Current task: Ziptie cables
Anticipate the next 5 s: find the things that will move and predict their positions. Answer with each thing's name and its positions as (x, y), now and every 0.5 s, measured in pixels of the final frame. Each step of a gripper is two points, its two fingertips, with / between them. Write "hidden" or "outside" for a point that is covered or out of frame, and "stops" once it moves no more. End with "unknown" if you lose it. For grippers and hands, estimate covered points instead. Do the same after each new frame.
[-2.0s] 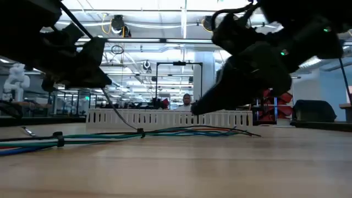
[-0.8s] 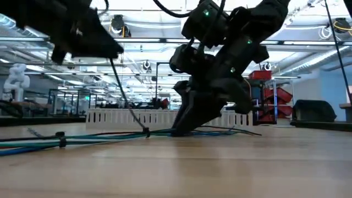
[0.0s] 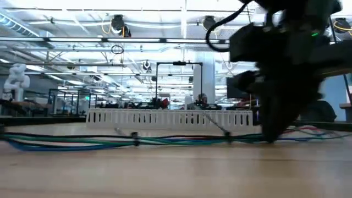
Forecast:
multicolored zip-tied cable bundle: (176, 140) (179, 141) (180, 141) (182, 140) (181, 139) (178, 108) (186, 67) (194, 39) (198, 14) (190, 54) (180, 94)
left gripper: outside (18, 115)/(33, 111) (4, 129)/(26, 125) (0, 144)/(22, 141) (19, 147)/(29, 145) (55, 89)/(63, 87) (101, 26)/(109, 26) outside outside (117, 40)/(124, 40) (107, 95)/(113, 94)
right gripper: (271, 143)/(266, 140) (278, 139)/(272, 136) (282, 138)/(276, 134) (286, 138)/(279, 135) (278, 136)/(272, 133) (261, 96)/(256, 93) (243, 56)/(239, 53) (234, 34)/(230, 31) (224, 22)/(221, 19) (229, 65)/(225, 63) (222, 99)/(219, 97)

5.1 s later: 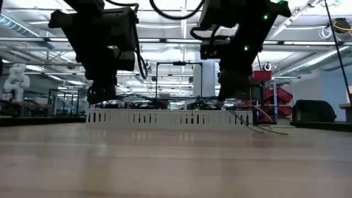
multicolored zip-tied cable bundle: (179, 99) (180, 106) (178, 111) (177, 105) (178, 106) (177, 114) stops
white slotted cable duct: (169, 120) (169, 120) (167, 120) (162, 118) (162, 118) (162, 120) (162, 120) (162, 120) (162, 120) (160, 120) (158, 120)
left gripper: (106, 101)/(112, 100) (106, 108)/(112, 107) (101, 115)/(107, 114) (98, 117)/(105, 116) (100, 117)/(106, 115) (112, 108)/(117, 107) (131, 73)/(135, 71) (150, 85)/(154, 84) (165, 102)/(169, 100) (155, 118)/(161, 117) (150, 122)/(158, 121)
right gripper: (222, 103)/(218, 101) (223, 108)/(219, 106) (225, 111)/(220, 109) (233, 103)/(229, 102) (241, 103)/(236, 101) (253, 74)/(249, 72) (276, 106)/(272, 103) (271, 114)/(267, 111) (264, 119)/(260, 116) (267, 122)/(263, 120) (266, 122)/(262, 118)

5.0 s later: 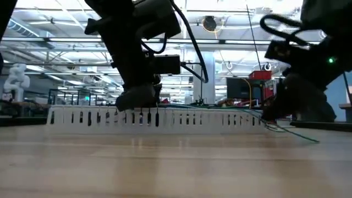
multicolored zip-tied cable bundle: (176, 113) (171, 113) (171, 114) (169, 116) (167, 120) (161, 121) (152, 121) (146, 122) (142, 123) (141, 123) (139, 122)
white slotted cable duct: (158, 120) (162, 121) (161, 121) (160, 121) (157, 122) (148, 122) (136, 123) (131, 123) (127, 123) stops
left gripper: (150, 122)/(157, 122) (144, 122)/(152, 122) (142, 122)/(151, 122) (142, 122)/(151, 121) (151, 120)/(162, 119) (153, 116)/(162, 116) (141, 113)/(152, 111) (131, 97)/(143, 94) (115, 82)/(128, 78) (82, 86)/(95, 81) (67, 119)/(86, 118)
right gripper: (266, 122)/(262, 118) (251, 86)/(247, 81) (269, 97)/(266, 93) (271, 84)/(268, 80) (240, 57)/(237, 53) (210, 87)/(206, 83) (202, 105)/(198, 101) (209, 110)/(205, 107) (209, 107)/(205, 103) (184, 74)/(180, 68) (180, 68)/(175, 61)

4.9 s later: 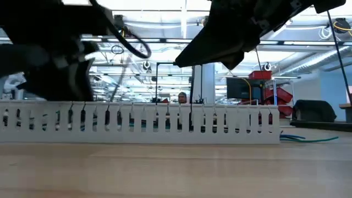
multicolored zip-tied cable bundle: (140, 123) (138, 115) (141, 122) (144, 128) (144, 128) (143, 128) (142, 129) (142, 129) (134, 128) (128, 128) (128, 128)
white slotted cable duct: (125, 123) (127, 112) (131, 118) (133, 124) (133, 124) (133, 124) (133, 124) (133, 124) (127, 124) (119, 124) (119, 124)
left gripper: (69, 122)/(88, 121) (59, 105)/(80, 105) (70, 104)/(90, 104) (38, 94)/(61, 89) (8, 92)/(28, 87) (4, 106)/(16, 102) (0, 120)/(4, 118) (0, 120)/(3, 118) (0, 119)/(0, 117) (0, 118)/(0, 117) (0, 121)/(19, 119)
right gripper: (180, 68)/(175, 61) (179, 68)/(175, 62) (180, 69)/(175, 63) (186, 75)/(181, 69) (191, 79)/(186, 73) (191, 78)/(186, 72) (191, 77)/(186, 70) (191, 77)/(186, 70) (194, 75)/(189, 69) (194, 76)/(189, 69) (186, 86)/(181, 79)

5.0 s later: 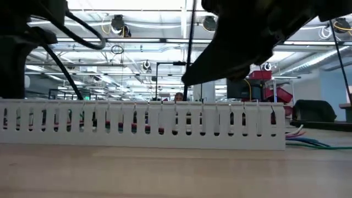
multicolored zip-tied cable bundle: (128, 128) (128, 128) (128, 128) (127, 127) (130, 126) (136, 123) (139, 122) (135, 126) (135, 125) (135, 124) (131, 121)
left gripper: (0, 121)/(19, 119) (0, 121)/(7, 119) (0, 121)/(10, 119) (0, 121)/(0, 119) (0, 122)/(10, 120) (6, 118)/(21, 116) (18, 112)/(33, 111) (24, 114)/(39, 113) (28, 115)/(42, 113) (31, 116)/(45, 114) (22, 116)/(36, 114)
right gripper: (186, 86)/(181, 79) (188, 92)/(184, 87) (190, 87)/(186, 80) (208, 96)/(202, 90) (209, 98)/(203, 91) (209, 98)/(203, 92) (208, 99)/(202, 92) (207, 100)/(200, 93) (207, 101)/(201, 94) (208, 101)/(201, 95) (210, 104)/(204, 98)

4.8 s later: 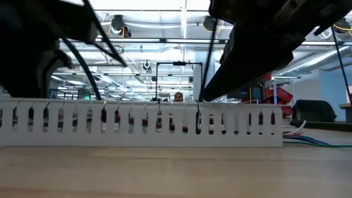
multicolored zip-tied cable bundle: (135, 123) (124, 117) (107, 119) (85, 125) (79, 120) (122, 115) (153, 121) (158, 124) (162, 127) stops
white slotted cable duct: (117, 124) (107, 123) (91, 123) (70, 123) (65, 116) (107, 112) (137, 116) (142, 119) (145, 121) stops
left gripper: (33, 117)/(47, 115) (5, 115)/(21, 113) (0, 115)/(0, 114) (0, 118)/(0, 117) outside (20, 102)/(31, 101) (54, 103)/(78, 103) (66, 105)/(89, 104) (75, 106)/(97, 105) (89, 82)/(102, 76) outside
right gripper: (208, 102)/(201, 95) (214, 108)/(207, 102) (215, 118)/(208, 112) (216, 119)/(209, 113) (216, 118)/(209, 113) (220, 105)/(213, 100) (214, 89)/(208, 84) (186, 97)/(181, 91) (168, 109)/(164, 99) (168, 110)/(165, 100) (178, 55)/(174, 47)

